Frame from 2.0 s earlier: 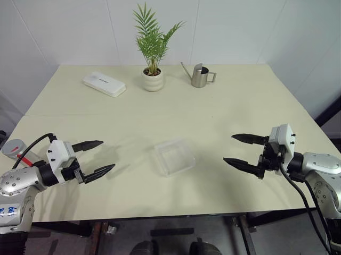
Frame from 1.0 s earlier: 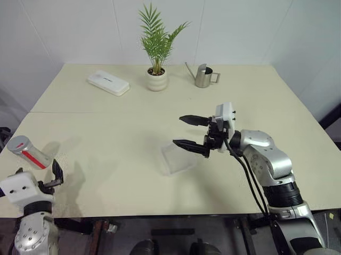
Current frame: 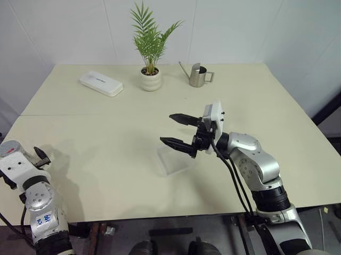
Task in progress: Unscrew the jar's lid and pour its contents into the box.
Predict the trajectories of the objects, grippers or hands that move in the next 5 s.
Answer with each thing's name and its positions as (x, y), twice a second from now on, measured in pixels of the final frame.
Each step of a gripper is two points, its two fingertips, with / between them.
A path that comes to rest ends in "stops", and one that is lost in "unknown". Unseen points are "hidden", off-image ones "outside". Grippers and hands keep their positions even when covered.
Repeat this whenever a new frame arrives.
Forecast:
silver jar with red stripe: (21, 158) (21, 157) (96, 147) (142, 140) (146, 141) (147, 141) (154, 145) (157, 148) (155, 144) (152, 140) (152, 140)
grey lid with red arrow: (10, 149) (11, 148) (91, 135) (141, 127) (144, 128) (145, 129) (152, 132) (155, 135) (153, 131) (151, 128) (151, 127)
left gripper: (1, 159)/(34, 147) (5, 155)/(25, 147) (91, 139)/(104, 143) (144, 129)/(154, 141) (147, 130)/(157, 143) (148, 131)/(158, 143) (155, 134)/(165, 149) (159, 136)/(169, 153) (157, 133)/(166, 148) (155, 130)/(164, 143) (154, 130)/(163, 143)
right gripper: (169, 116)/(160, 138) (170, 117)/(160, 139) (155, 110)/(144, 133) (144, 107)/(133, 131) (142, 113)/(132, 135) (142, 118)/(134, 134) (143, 123)/(144, 142) (145, 125)/(149, 146) (145, 118)/(147, 142) (146, 112)/(144, 137) (149, 111)/(146, 137)

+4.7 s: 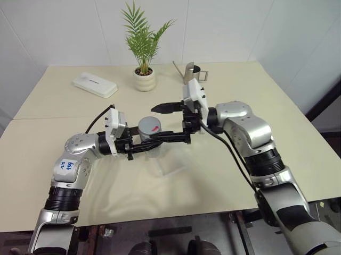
right gripper: (151, 110)/(149, 136) (148, 112)/(144, 138) (144, 112)/(137, 137) (159, 106)/(152, 130) (173, 101)/(168, 124) (160, 104)/(155, 129) (147, 109)/(140, 135) (152, 109)/(147, 134) (164, 107)/(159, 129) (154, 110)/(149, 133) (148, 114)/(143, 138)

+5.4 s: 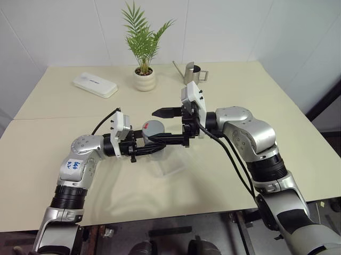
silver jar with red stripe: (155, 142) (154, 141) (152, 140) (150, 140) (146, 134) (148, 129) (154, 120) (169, 118) (157, 118) (124, 118) (91, 118)
grey lid with red arrow: (153, 129) (152, 125) (151, 119) (215, 115) (239, 147) (238, 151) (243, 152) (244, 151) (243, 151) stops
left gripper: (157, 132)/(166, 145) (157, 131)/(166, 144) (156, 130)/(165, 143) (152, 131)/(161, 144) (149, 125)/(158, 137) (150, 120)/(159, 132) (157, 110)/(162, 121) (177, 117)/(180, 118) (163, 120)/(169, 118) (123, 116)/(134, 116) (83, 111)/(100, 114)
right gripper: (152, 114)/(148, 138) (148, 113)/(145, 133) (143, 111)/(141, 126) (211, 107)/(203, 115) (239, 136)/(227, 145) (224, 123)/(216, 143) (218, 125)/(209, 145) (221, 129)/(210, 147) (219, 130)/(209, 149) (216, 131)/(206, 151) (212, 132)/(203, 153)

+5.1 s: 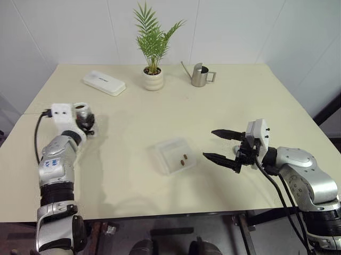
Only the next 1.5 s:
silver jar with red stripe: (85, 118) (71, 125) (67, 131) (61, 135)
left gripper: (75, 110)/(93, 114) (66, 123)/(85, 131) (69, 135)/(89, 149) (85, 143)/(101, 165)

